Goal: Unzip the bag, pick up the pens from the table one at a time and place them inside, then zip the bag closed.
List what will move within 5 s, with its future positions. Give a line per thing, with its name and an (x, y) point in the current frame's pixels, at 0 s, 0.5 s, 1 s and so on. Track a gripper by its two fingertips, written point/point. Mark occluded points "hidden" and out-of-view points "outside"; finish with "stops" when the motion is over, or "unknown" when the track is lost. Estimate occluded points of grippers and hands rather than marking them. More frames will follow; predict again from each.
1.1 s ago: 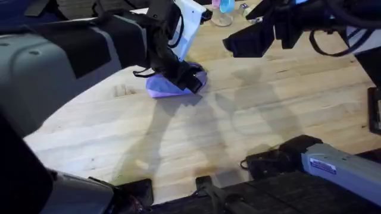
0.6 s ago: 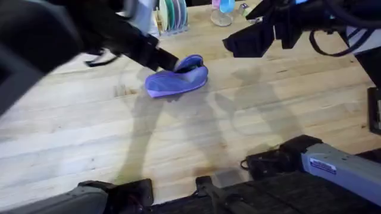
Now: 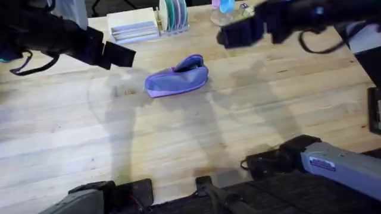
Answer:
left gripper: (132, 55)/(132, 61) (98, 46)/(119, 69) (95, 44)/(118, 72) (97, 46)/(118, 74) (97, 46)/(118, 74) (98, 46)/(120, 74) (131, 61)/(143, 84) (152, 70)/(157, 92) (152, 74)/(155, 83) (153, 75)/(155, 80) (154, 74)/(156, 79)
right gripper: (217, 37)/(240, 16) (162, 38)/(184, 21) (146, 59)/(163, 44) (153, 77)/(166, 66) (164, 75)/(167, 72) (166, 68)/(168, 65) (167, 63)/(170, 61) (167, 61)/(170, 59) (168, 60)/(171, 58) (177, 55)/(180, 53) (206, 49)/(208, 47)

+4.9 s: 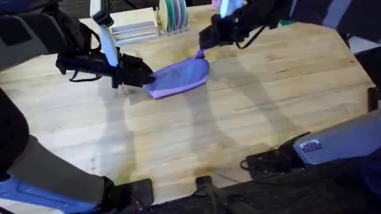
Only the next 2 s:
left gripper: (154, 74)/(156, 79) (154, 75)/(155, 80) (153, 72)/(156, 84) (152, 70)/(156, 88) (152, 68)/(157, 90)
right gripper: (201, 49)/(203, 47) (226, 48)/(229, 45) (226, 42)/(228, 38) (226, 36)/(228, 31) (226, 32)/(227, 27)

